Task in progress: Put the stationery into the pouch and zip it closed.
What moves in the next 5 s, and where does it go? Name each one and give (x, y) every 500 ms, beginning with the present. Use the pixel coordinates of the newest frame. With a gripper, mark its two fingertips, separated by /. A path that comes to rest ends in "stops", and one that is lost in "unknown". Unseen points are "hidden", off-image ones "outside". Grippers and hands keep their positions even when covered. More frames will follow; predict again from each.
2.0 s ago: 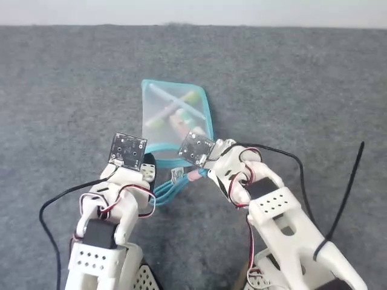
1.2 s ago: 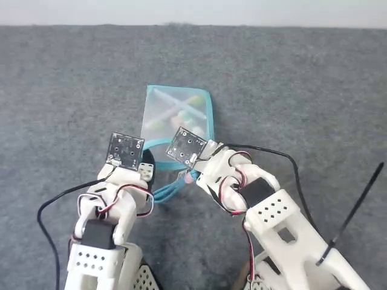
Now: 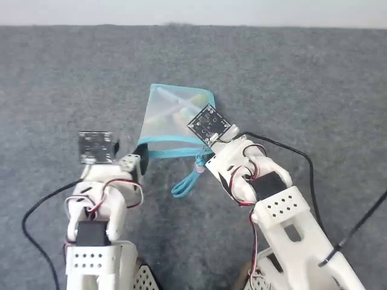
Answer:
blue-trimmed mesh pouch: (178, 123) (168, 124) (160, 127) (160, 127) (160, 127) (163, 126) (170, 124) (177, 122) (185, 121) (189, 121) (189, 121)
light blue pen: (182, 102) (178, 101) (171, 105) (171, 105) (171, 105) (172, 103) (173, 100) (174, 97) (178, 96) stops
green highlighter: (177, 111) (171, 107) (167, 110) (167, 110) (167, 110) (168, 109) (171, 107) (173, 105) (179, 104) stops
green and white glue stick: (192, 120) (182, 126) (167, 134) (167, 134) (167, 134) (170, 132) (179, 127) (188, 123) (198, 119) (201, 118) (201, 119)
pink eraser: (181, 123) (170, 125) (157, 131) (157, 131) (157, 131) (160, 130) (169, 128) (179, 126) (189, 124) (193, 124) (193, 124)
left gripper: (119, 140)/(146, 143) (100, 136)/(132, 132) (96, 133)/(129, 127) (96, 134)/(129, 128) (97, 135)/(129, 130) (98, 135)/(131, 130) (102, 135)/(134, 131) (106, 136)/(138, 133) (129, 143)/(159, 144) (153, 152)/(181, 158) (157, 154)/(184, 161)
right gripper: (204, 154)/(208, 151) (206, 155)/(219, 147) (198, 164)/(213, 153) (182, 179)/(200, 166) (176, 185)/(191, 174) (184, 183)/(192, 176) (209, 167)/(216, 162) (234, 151)/(239, 149) (247, 145)/(252, 144) (241, 151)/(253, 146) (235, 157)/(252, 149)

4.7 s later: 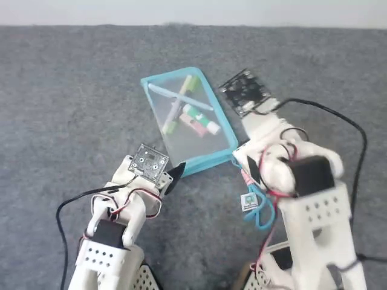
green and white glue stick: (201, 119) (201, 119) (201, 119) (201, 119) (201, 119) (201, 119) (200, 120) (197, 122) (195, 123) stops
pink eraser: (193, 124) (193, 124) (193, 124) (193, 125) (193, 125) (193, 125) (192, 126) (188, 128) (185, 130) (184, 128) (183, 127)
left gripper: (158, 155)/(186, 162) (155, 154)/(183, 161) (154, 153)/(181, 160) (154, 153)/(181, 160) (154, 153)/(181, 160) (154, 153)/(181, 160) (152, 153)/(179, 159) (148, 152)/(175, 157) (147, 152)/(175, 159) (151, 155)/(178, 162) (154, 156)/(181, 163)
right gripper: (236, 156)/(255, 149) (233, 157)/(250, 149) (231, 157)/(246, 150) (232, 156)/(244, 151) (231, 156)/(240, 152) (230, 157)/(237, 153) (230, 154)/(235, 151) (232, 147)/(237, 144) (233, 141)/(238, 138) (232, 137)/(237, 134) (230, 135)/(235, 132)

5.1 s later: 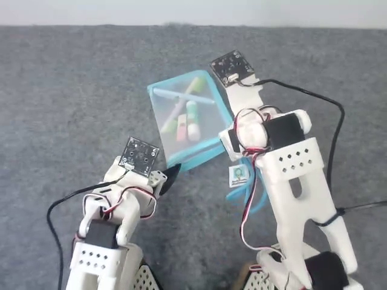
blue-trimmed mesh pouch: (190, 120) (197, 127) (187, 132) (176, 135) (176, 135) (176, 135) (176, 135) (178, 132) (192, 112) (196, 108) (194, 118)
light blue pen: (184, 96) (197, 103) (194, 107) (190, 112) (190, 112) (190, 112) (190, 112) (192, 113) (203, 96) (208, 93) (209, 105)
green highlighter: (183, 106) (189, 117) (189, 117) (183, 119) (183, 119) (183, 119) (183, 119) (184, 120) (197, 101) (202, 98) (201, 110)
green and white glue stick: (193, 121) (198, 127) (189, 133) (180, 137) (180, 136) (180, 136) (180, 136) (182, 137) (196, 120) (201, 116) (200, 127)
pink eraser: (182, 127) (185, 132) (174, 133) (167, 135) (167, 135) (167, 135) (167, 134) (168, 134) (186, 118) (193, 114) (191, 123)
left gripper: (154, 156)/(181, 163) (150, 153)/(173, 158) (146, 153)/(153, 155) (130, 152)/(135, 153) (130, 152)/(134, 153) (131, 152)/(135, 153) (132, 152)/(136, 153) (132, 152)/(137, 152) (130, 147)/(153, 149) (162, 160)/(187, 169) (177, 166)/(201, 177)
right gripper: (229, 137)/(233, 134) (233, 152)/(238, 149) (214, 169)/(219, 165) (200, 192)/(216, 172) (211, 181)/(229, 146) (197, 180)/(209, 149) (188, 176)/(196, 149) (189, 172)/(198, 158) (203, 153)/(208, 148) (206, 146)/(210, 143) (204, 158)/(208, 154)

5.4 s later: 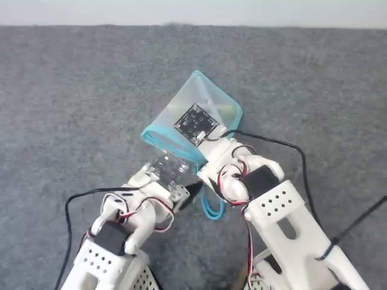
blue-trimmed mesh pouch: (193, 120) (192, 122) (196, 122) (206, 121) (208, 124) (205, 126) (204, 127) (204, 126) (210, 118) (216, 111) (221, 110)
light blue pen: (209, 106) (210, 106) (213, 104) (218, 101) (218, 102) (216, 103) (216, 103) (216, 103) (220, 96) (224, 90) (224, 87)
green highlighter: (201, 111) (201, 112) (204, 110) (210, 108) (210, 109) (208, 110) (207, 110) (207, 109) (212, 104) (217, 99) (221, 97)
green and white glue stick: (200, 127) (201, 129) (206, 130) (218, 129) (220, 131) (218, 133) (218, 133) (218, 133) (224, 126) (231, 120) (236, 119)
pink eraser: (191, 124) (191, 126) (197, 127) (208, 127) (210, 129) (208, 129) (208, 129) (208, 129) (214, 125) (220, 120) (224, 119)
left gripper: (181, 170)/(204, 181) (178, 167)/(183, 169) (167, 163)/(171, 164) (163, 160)/(167, 161) (161, 157)/(165, 159) (160, 156)/(164, 158) (160, 156)/(164, 158) (160, 156)/(164, 158) (160, 156)/(165, 157) (161, 155)/(166, 157) (165, 156)/(169, 157)
right gripper: (203, 161)/(207, 158) (200, 167)/(204, 164) (208, 167)/(212, 163) (224, 162)/(229, 159) (253, 157)/(269, 151) (237, 167)/(261, 152) (207, 184)/(224, 149) (203, 179)/(219, 148) (215, 165)/(226, 147) (227, 151)/(233, 146) (239, 147)/(244, 144)

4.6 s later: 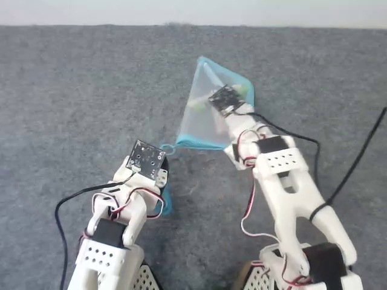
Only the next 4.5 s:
blue-trimmed mesh pouch: (217, 109) (222, 110) (230, 113) (235, 119) (238, 123) stops
light blue pen: (224, 88) (224, 87) (229, 89) (231, 93) stops
green highlighter: (218, 98) (221, 97) (226, 99) (228, 103) stops
green and white glue stick: (232, 118) (236, 119) (246, 117) (249, 120) stops
pink eraser: (221, 119) (225, 118) (235, 118) (240, 123) (242, 126) stops
left gripper: (161, 155)/(166, 156) (166, 156)/(170, 157) (156, 152)/(190, 159) (156, 151)/(190, 158) (152, 148)/(187, 154) (140, 139)/(177, 146) (107, 136)/(143, 133) (78, 142)/(113, 127) (93, 148)/(133, 143) (118, 168)/(159, 172)
right gripper: (230, 149)/(235, 146) (241, 147)/(246, 144) (245, 158)/(264, 149) (240, 162)/(269, 148) (241, 167)/(278, 148) (252, 174)/(291, 155) (261, 181)/(300, 169) (264, 184)/(302, 176) stops

